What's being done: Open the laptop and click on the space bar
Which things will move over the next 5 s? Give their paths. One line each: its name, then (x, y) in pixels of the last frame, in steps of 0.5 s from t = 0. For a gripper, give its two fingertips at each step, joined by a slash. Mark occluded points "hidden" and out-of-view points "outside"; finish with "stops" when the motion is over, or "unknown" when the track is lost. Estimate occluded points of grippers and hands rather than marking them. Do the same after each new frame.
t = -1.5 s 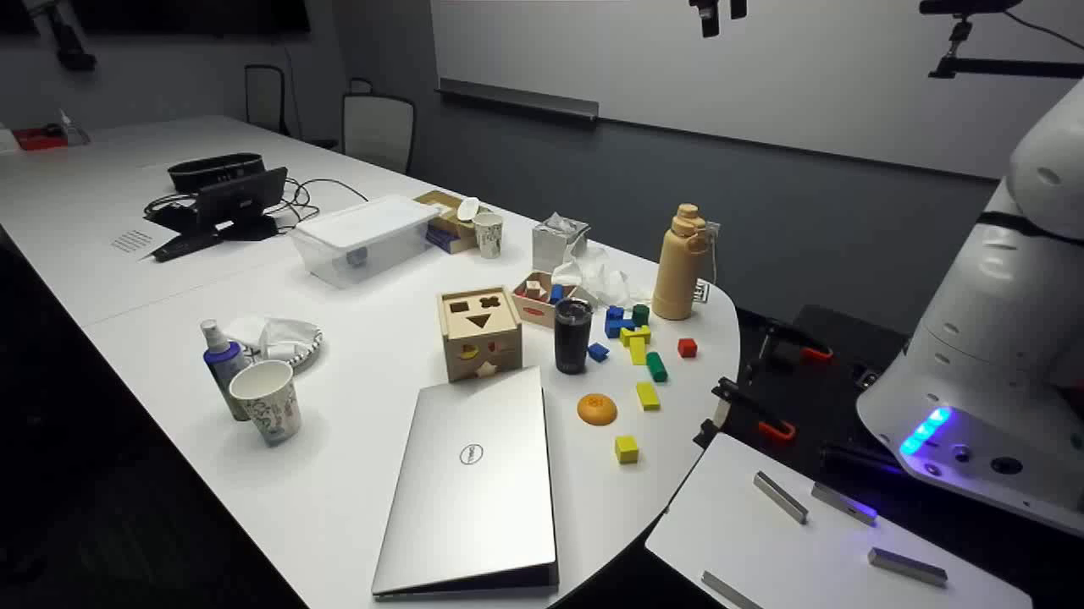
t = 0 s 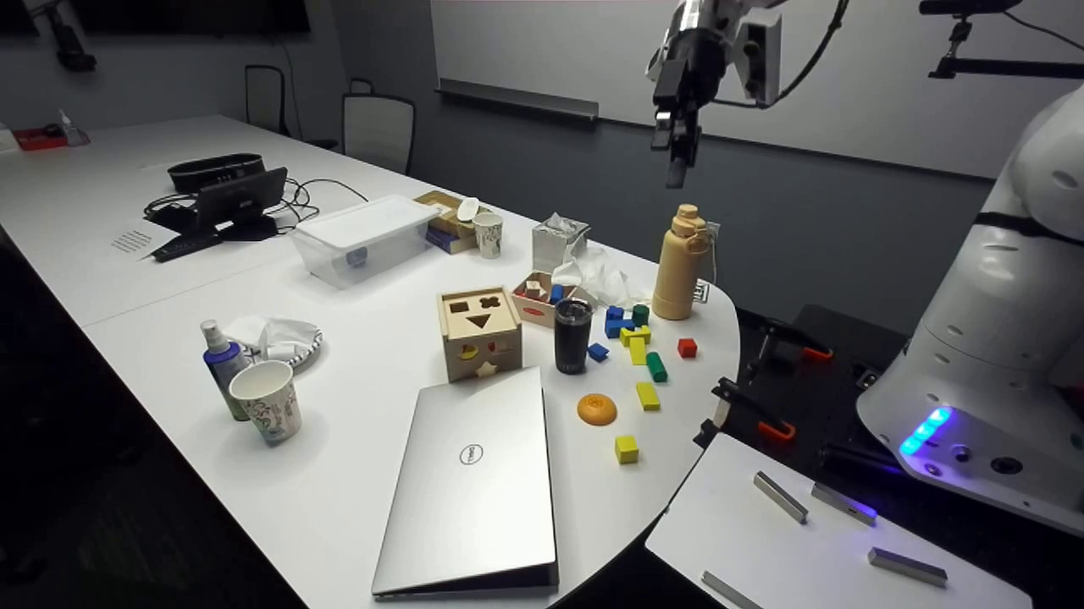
gripper: (671, 186)/(660, 152) (644, 281)/(631, 256) (612, 340)/(593, 324) (605, 389)/(583, 380) (585, 405)/(561, 398) (560, 408)/(535, 402) (551, 413)/(525, 406) (542, 413)/(516, 404) (535, 421)/(510, 409) (521, 419)/(496, 404) (493, 403)/(469, 386)

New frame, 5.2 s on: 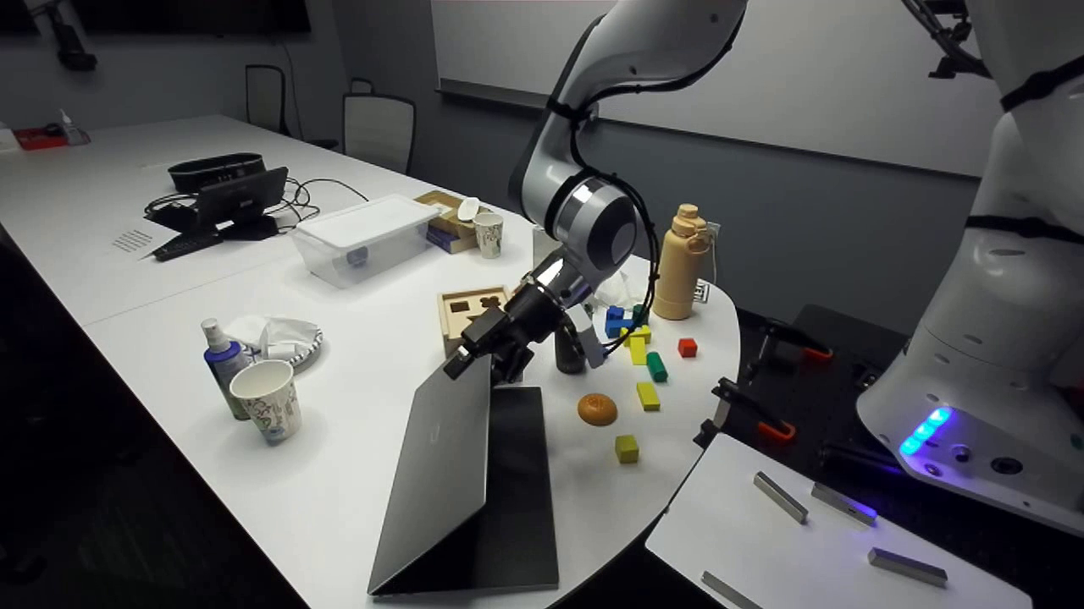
silver Dell laptop: (466, 472) (460, 474) (452, 475) (441, 476) stops
gripper: (477, 396)/(454, 378) (445, 392)/(422, 374) (409, 387)/(386, 371) (383, 388)/(360, 374) (368, 396)/(345, 383) (373, 390)/(355, 380) (405, 343)/(393, 332) (465, 365)/(458, 365) (486, 413)/(483, 417) (491, 452)/(491, 452) (480, 464)/(480, 464)

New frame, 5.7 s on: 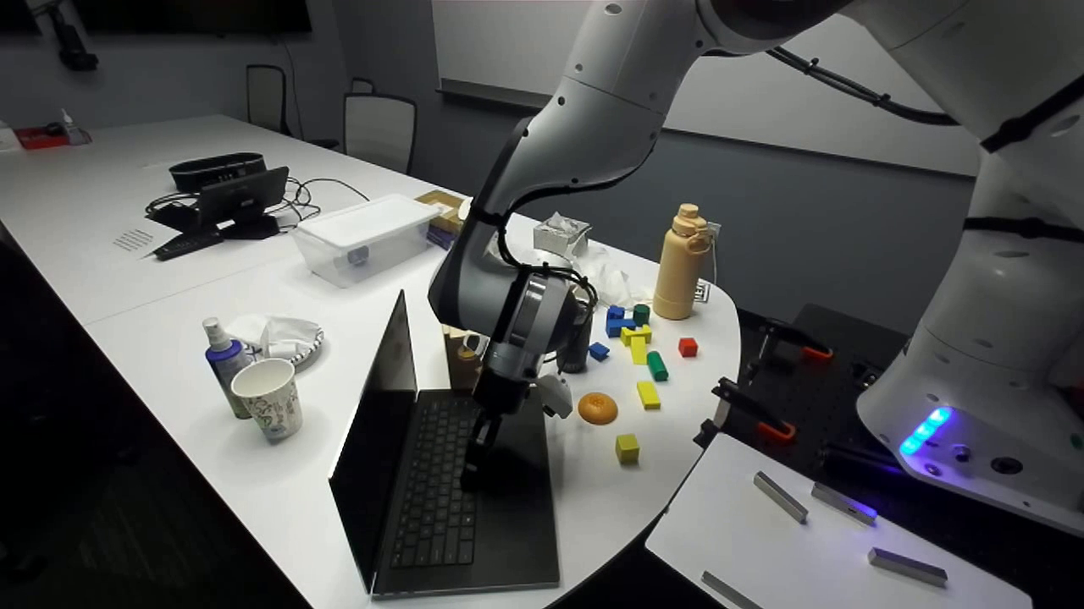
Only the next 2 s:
gripper: (470, 481)/(470, 482) (467, 476)/(467, 476) (446, 418)/(445, 419) (459, 350)/(450, 360) (478, 315)/(463, 332)

